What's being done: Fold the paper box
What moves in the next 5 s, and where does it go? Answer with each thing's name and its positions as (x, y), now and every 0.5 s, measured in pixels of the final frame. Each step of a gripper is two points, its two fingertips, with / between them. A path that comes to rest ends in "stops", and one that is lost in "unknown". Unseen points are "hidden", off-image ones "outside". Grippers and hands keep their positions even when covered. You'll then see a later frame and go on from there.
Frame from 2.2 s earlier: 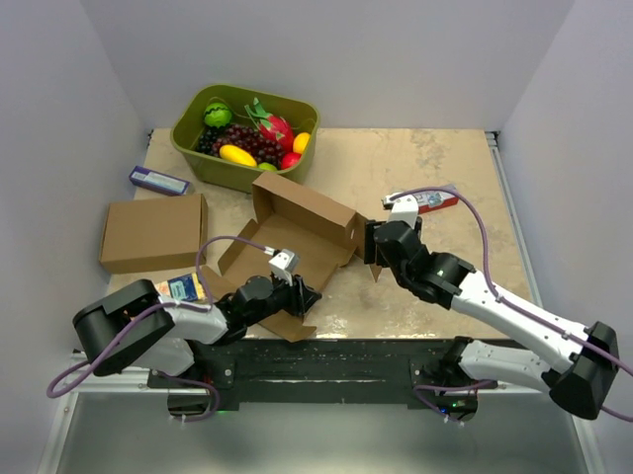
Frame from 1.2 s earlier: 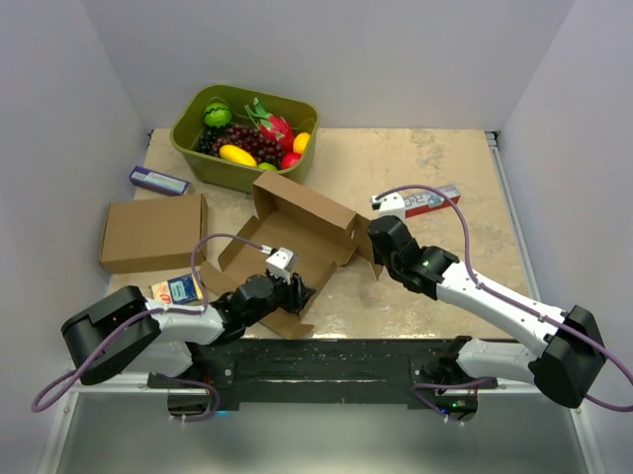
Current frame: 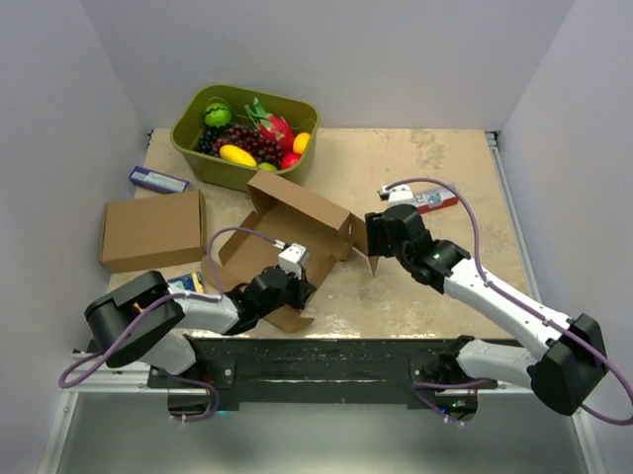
robot's left gripper: (314, 286)/(314, 286) (317, 284)/(317, 284) (318, 284)/(318, 284) (322, 284)/(322, 284) (322, 284)/(322, 284) (322, 283)/(322, 283) (323, 283)/(323, 283) (326, 282)/(326, 282) stops
robot's right gripper: (371, 237)/(395, 232) (386, 224)/(413, 223) (376, 250)/(395, 248) (348, 250)/(365, 244) (332, 248)/(356, 235) (325, 254)/(347, 233) (326, 256)/(346, 233) (325, 251)/(348, 229) (323, 235)/(349, 217) (322, 220)/(348, 206) (325, 214)/(352, 201)

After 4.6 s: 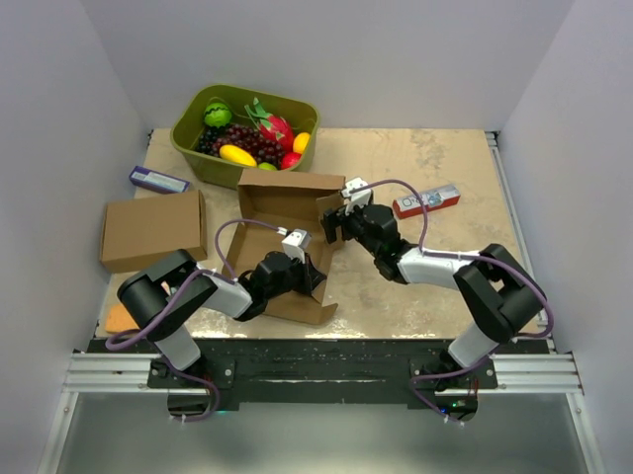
robot's right gripper: (322, 219)/(348, 205) (325, 214)/(352, 201) (331, 207)/(351, 198) (328, 208)/(351, 198) (343, 218)/(371, 204) (384, 220)/(412, 215) (354, 244)/(377, 230) (338, 237)/(359, 219) (371, 222)/(400, 208) (373, 240)/(397, 232) (355, 241)/(373, 228)

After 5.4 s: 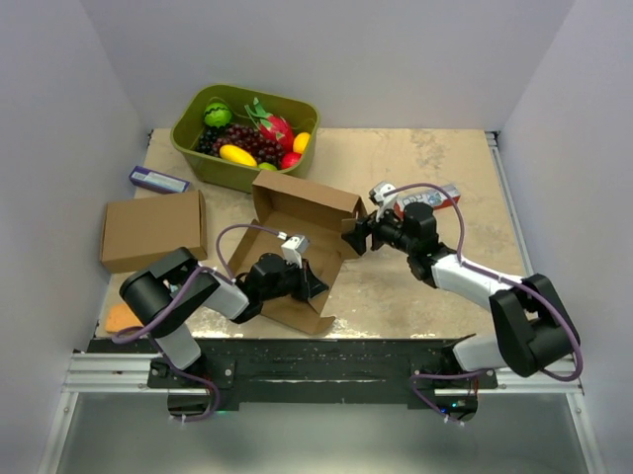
robot's left gripper: (328, 287)/(328, 287) (329, 286)/(329, 286) (331, 283)/(331, 283) (319, 275)/(331, 280) (272, 235)/(298, 242) (222, 187)/(246, 186) (237, 195)/(251, 195) (235, 194)/(242, 193) (237, 193)/(242, 193) (243, 193)/(243, 193) (246, 190)/(246, 190)
robot's right gripper: (343, 234)/(360, 219) (342, 224)/(357, 215) (340, 215)/(356, 209) (340, 213)/(355, 207) (340, 216)/(354, 207) (341, 224)/(354, 214) stops

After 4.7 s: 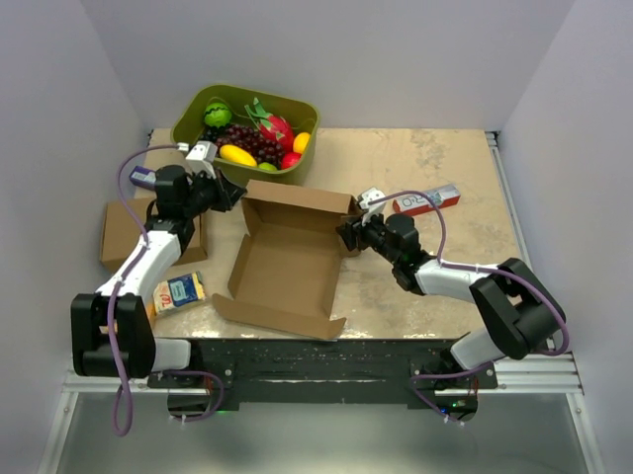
open brown cardboard box: (289, 258) (288, 255) (292, 253) (296, 252) (300, 251) (302, 250) (305, 249) (306, 248) (307, 247) (310, 242) (313, 237)
robot's right gripper: (338, 226)/(352, 217) (338, 220)/(352, 214) (340, 215)/(356, 211) (342, 210)/(358, 208) (346, 205)/(363, 206) (349, 206)/(381, 207) (382, 209)/(414, 210) (359, 226)/(383, 214) (347, 212)/(362, 200) (343, 200)/(354, 192) (348, 183)/(351, 182)

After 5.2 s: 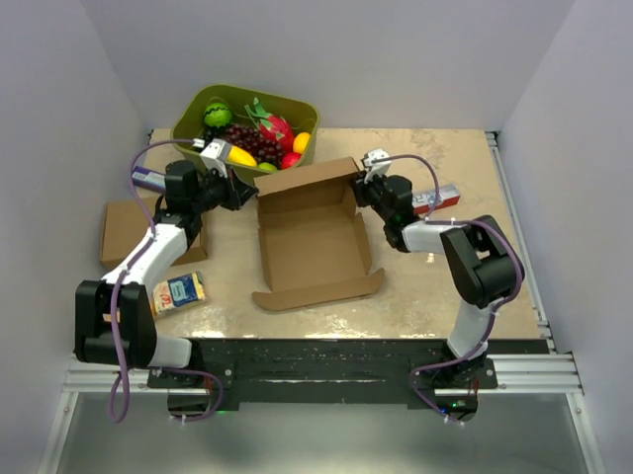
open brown cardboard box: (314, 236) (322, 255) (331, 272) (335, 280) (341, 277) (345, 285) (345, 289) (343, 289) (344, 288) (343, 285) (324, 270)
robot's left gripper: (258, 193)/(258, 193) (244, 193)/(258, 199) (273, 185)/(289, 201) (290, 211)/(305, 232) (292, 227)/(295, 230) (298, 245)/(298, 245) (299, 249)/(299, 249) (296, 251)/(296, 251) (284, 245)/(284, 245) (282, 239)/(282, 239) (279, 251)/(279, 251)
robot's right gripper: (350, 181)/(351, 180) (350, 191)/(351, 191) (354, 216)/(355, 215) (354, 227)/(355, 226) (355, 231)/(356, 231) (360, 240)/(361, 239) (363, 239)/(364, 238) (358, 239)/(368, 232) (352, 236)/(377, 221) (343, 229)/(368, 211) (352, 181)/(388, 171)

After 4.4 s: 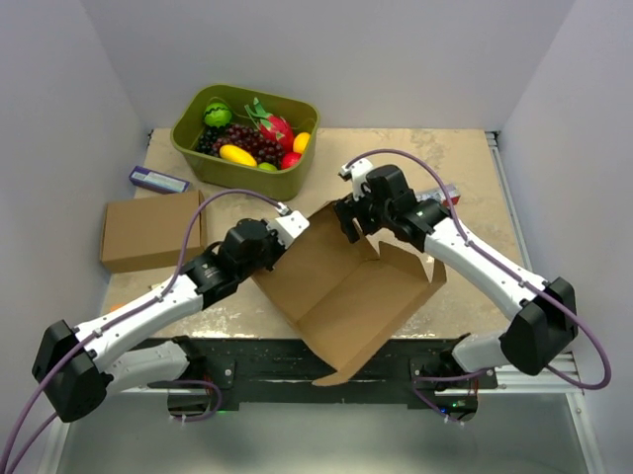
open brown cardboard box: (345, 287) (326, 272) (307, 256) (310, 265) (300, 261) (284, 248) (288, 241) (293, 234) stops
robot's left gripper: (282, 239)/(282, 239) (279, 251)/(279, 251) (267, 266)/(267, 266) (266, 279)/(284, 280) (274, 297)/(292, 299) (296, 288)/(313, 293) (252, 248)/(280, 251) (205, 265)/(237, 257) (187, 277)/(220, 265) (178, 287)/(203, 276) (192, 284)/(196, 282)
robot's right gripper: (344, 228)/(369, 210) (350, 183)/(385, 172) (385, 213)/(421, 213) (364, 286)/(393, 291) (336, 264)/(363, 270) (314, 204)/(339, 208) (375, 163)/(404, 168) (388, 148)/(420, 150) (386, 155)/(417, 154) (392, 150)/(424, 148) (392, 152)/(424, 150)

